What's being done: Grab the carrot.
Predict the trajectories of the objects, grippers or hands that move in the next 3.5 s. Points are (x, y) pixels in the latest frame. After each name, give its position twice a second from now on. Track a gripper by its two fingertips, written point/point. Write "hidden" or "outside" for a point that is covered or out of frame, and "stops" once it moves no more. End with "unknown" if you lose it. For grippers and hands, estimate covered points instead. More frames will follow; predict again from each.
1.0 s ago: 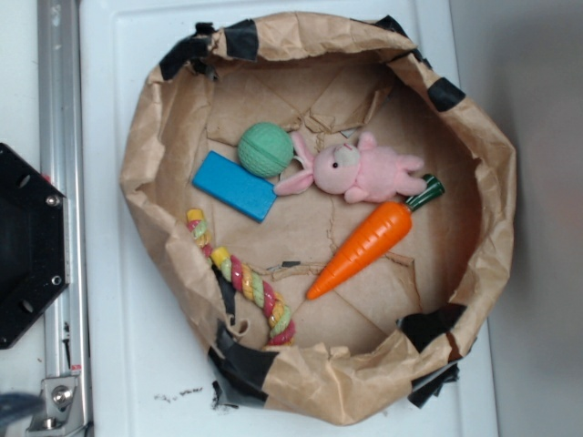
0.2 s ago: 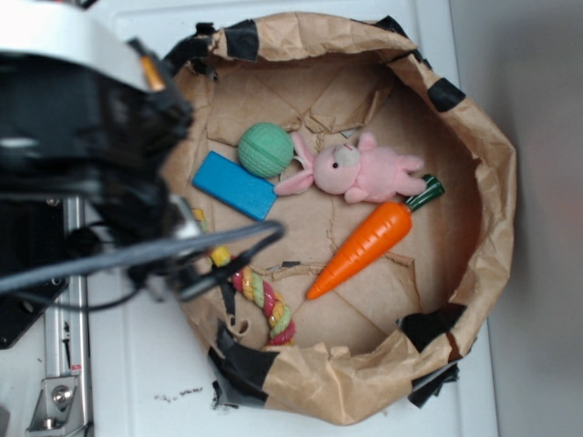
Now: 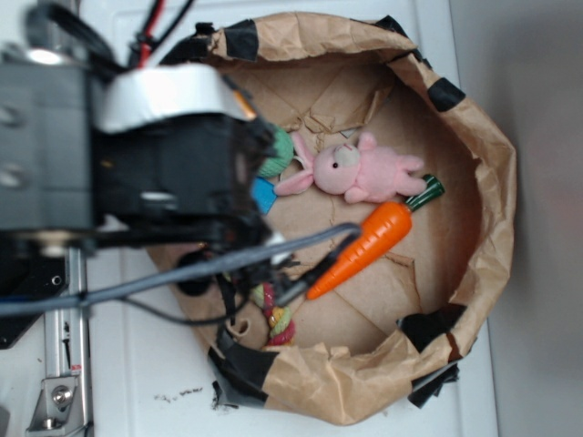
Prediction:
orange toy carrot: (373, 239) (373, 239) (372, 236) (372, 230) (372, 224) (362, 211) (352, 199) (344, 188)
black robot gripper: (262, 147)/(261, 250) (365, 177)/(362, 266) (388, 190)/(388, 266) (383, 191)/(391, 252) (379, 193)/(394, 239) (370, 180)/(383, 231) (361, 167)/(372, 223) (353, 157)/(363, 217)

